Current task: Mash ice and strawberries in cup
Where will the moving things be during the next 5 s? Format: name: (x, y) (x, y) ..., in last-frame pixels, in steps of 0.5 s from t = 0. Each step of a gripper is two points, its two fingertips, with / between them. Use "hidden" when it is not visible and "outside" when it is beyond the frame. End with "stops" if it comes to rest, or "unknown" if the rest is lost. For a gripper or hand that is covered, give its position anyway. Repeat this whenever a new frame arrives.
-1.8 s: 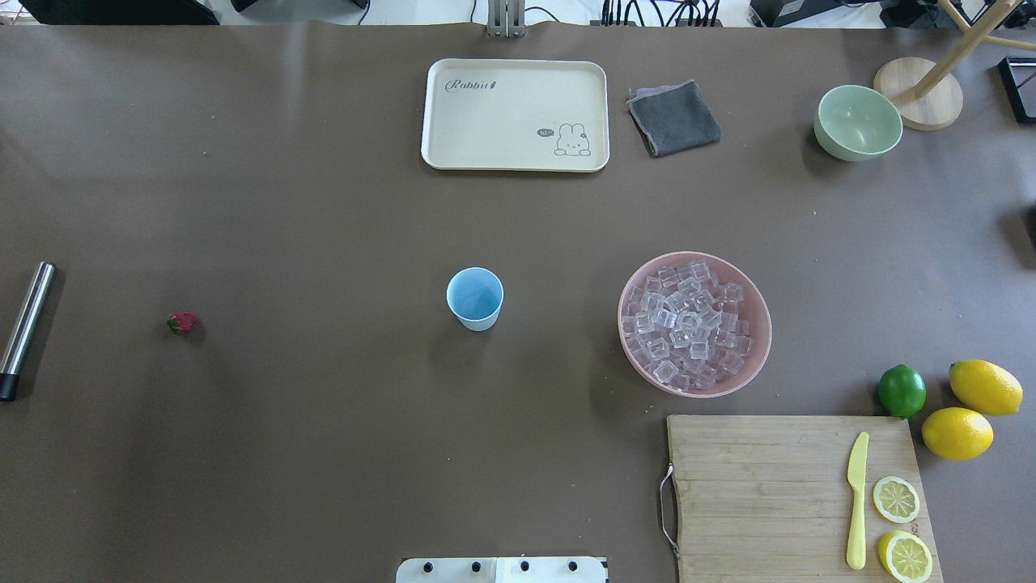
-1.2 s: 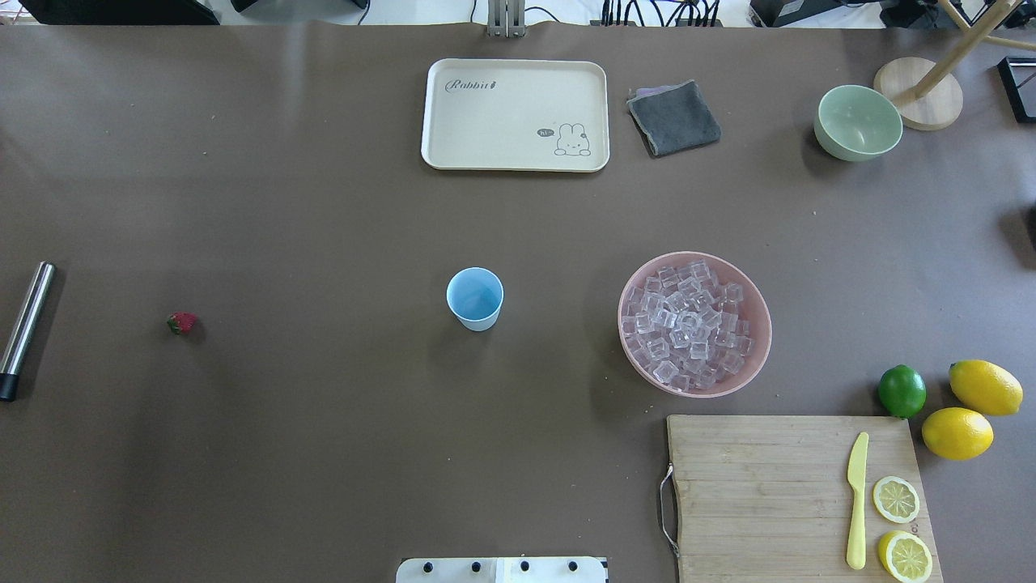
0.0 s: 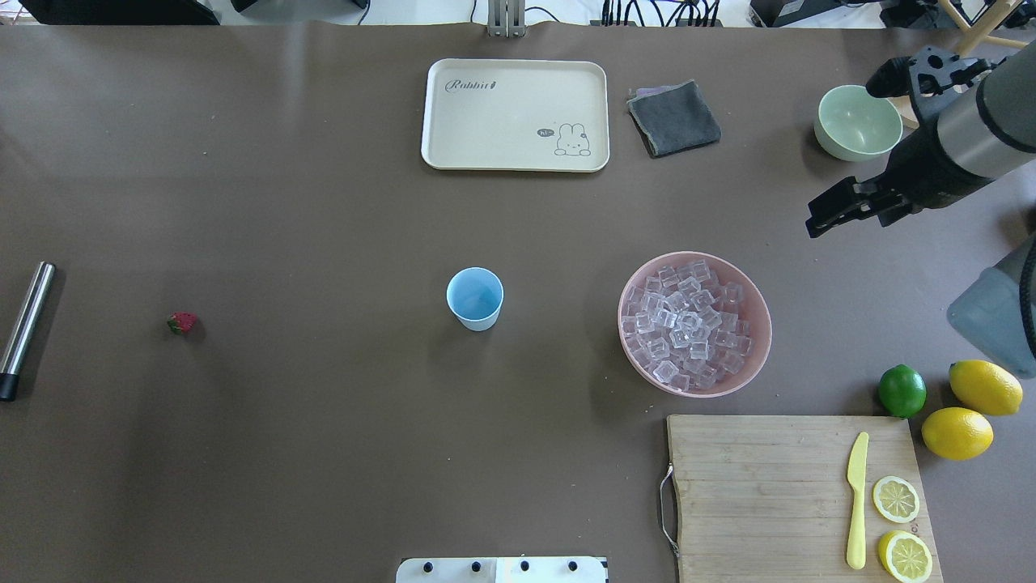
robot's right gripper: (808, 229)/(874, 219) (703, 275)/(772, 276) (658, 310)/(722, 329) (652, 328)/(709, 351) (650, 344)/(698, 364) (647, 353)/(695, 372) (648, 357)/(692, 374) (647, 359)/(690, 375) (649, 360)/(690, 375) (656, 363)/(682, 373) (664, 355)/(679, 361)

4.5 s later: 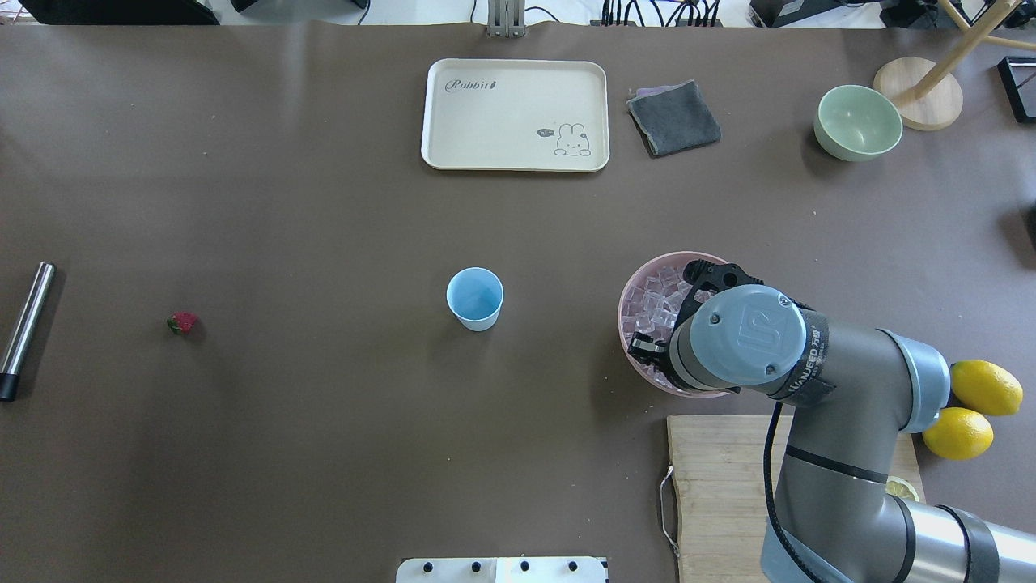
clear ice cube: (665, 371) hidden (651, 314) (560, 277) (495, 258) (477, 273) (471, 286) (473, 295) (475, 305) stops
robot's right gripper: (657, 363)/(681, 372) (664, 353)/(679, 358) (649, 309)/(664, 315) (558, 265)/(574, 272) (491, 243)/(507, 250) (472, 258)/(487, 265) (469, 272)/(485, 279) (465, 273)/(494, 284) (490, 269)/(531, 285) (598, 277)/(639, 284) (639, 298)/(680, 297)

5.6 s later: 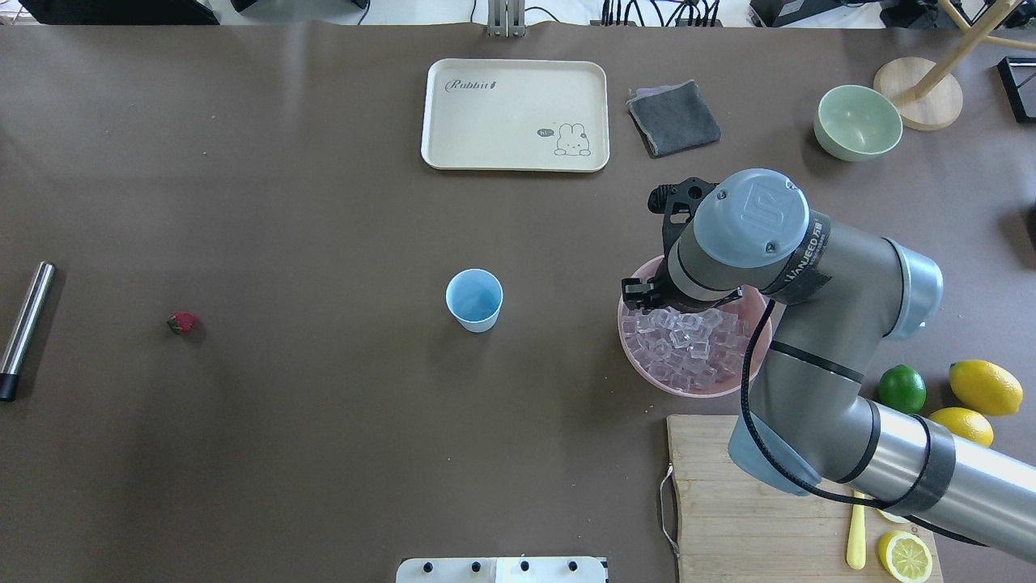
robot's right gripper: (644, 306)/(679, 305) (645, 306)/(680, 305) (647, 308)/(680, 307) (649, 310)/(675, 309) (651, 310)/(669, 309) (653, 299)/(675, 299) (642, 310)/(675, 308) (640, 301)/(673, 284) (635, 309)/(668, 281) (640, 318)/(670, 290) (647, 326)/(676, 299)

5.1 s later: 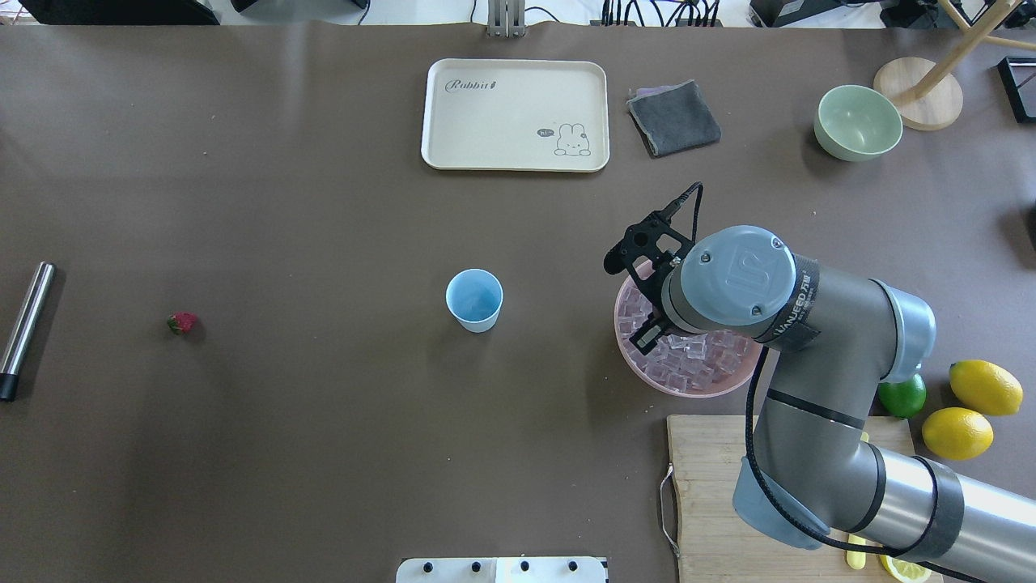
robot's right gripper: (648, 327)/(676, 301) (650, 331)/(670, 311) (652, 329)/(668, 314) (655, 324)/(667, 313) (649, 308)/(661, 297) (583, 298)/(598, 290) (494, 303)/(511, 301) (464, 306)/(480, 304) (462, 299)/(479, 297) (463, 295)/(482, 293) (463, 291)/(501, 287)

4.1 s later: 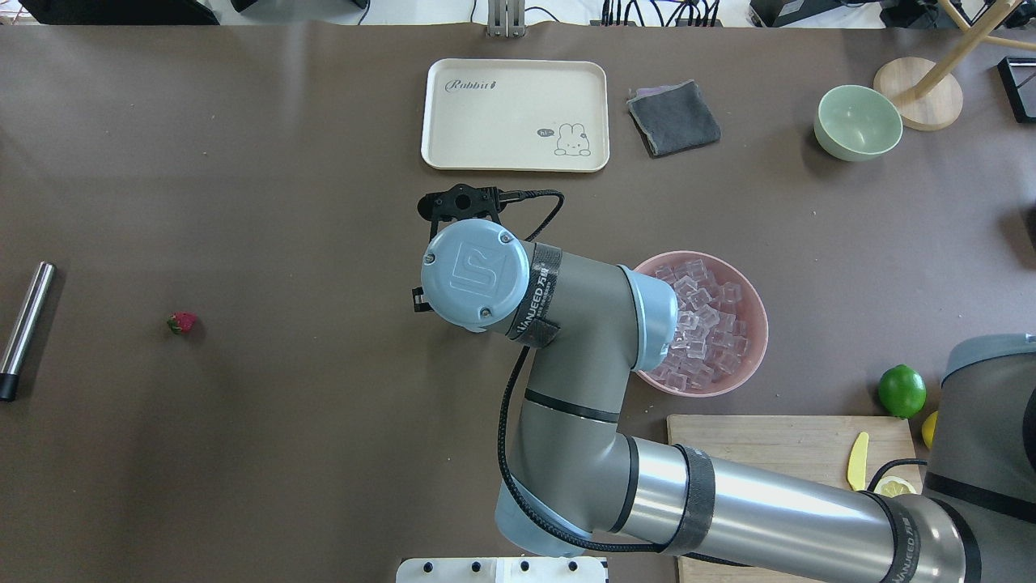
robot's right gripper: (463, 298)/(480, 296) (462, 294)/(484, 291) (479, 292)/(524, 286) (589, 280)/(633, 275) (645, 263)/(698, 269) (660, 261)/(710, 268) (669, 264)/(716, 269) (675, 272)/(711, 276) (680, 270)/(701, 272) stops

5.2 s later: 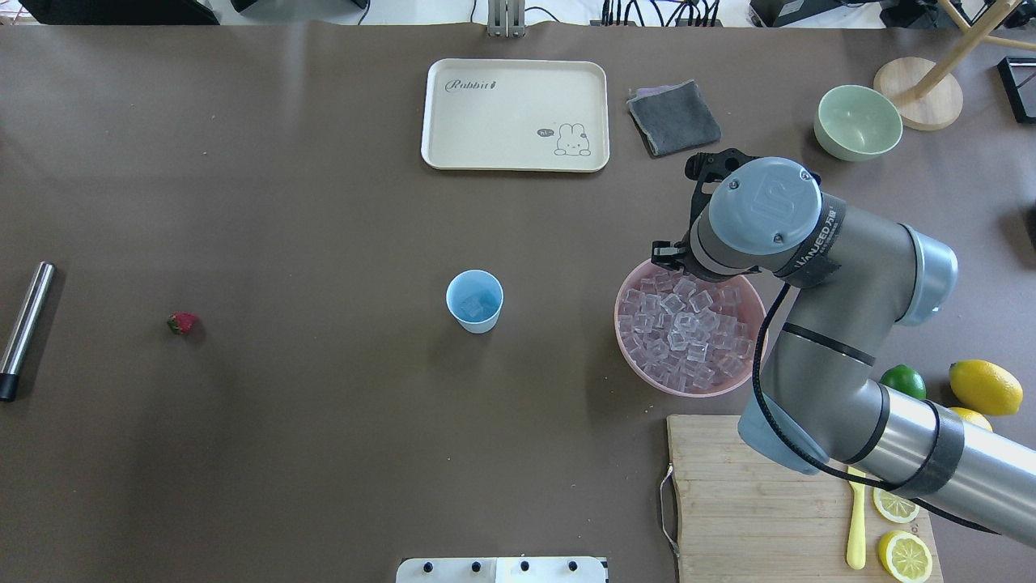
clear ice cube: (694, 351) (694, 351) (694, 351) hidden hidden hidden hidden hidden hidden (531, 285) hidden
robot's right gripper: (686, 266)/(697, 267) (688, 260)/(702, 261) (657, 299)/(703, 297) (653, 342)/(696, 334) (674, 345)/(713, 337) (684, 350)/(721, 343) (688, 350)/(705, 347) (684, 348)/(702, 344) (636, 312)/(655, 310) (533, 280)/(552, 281) (458, 281)/(477, 284)

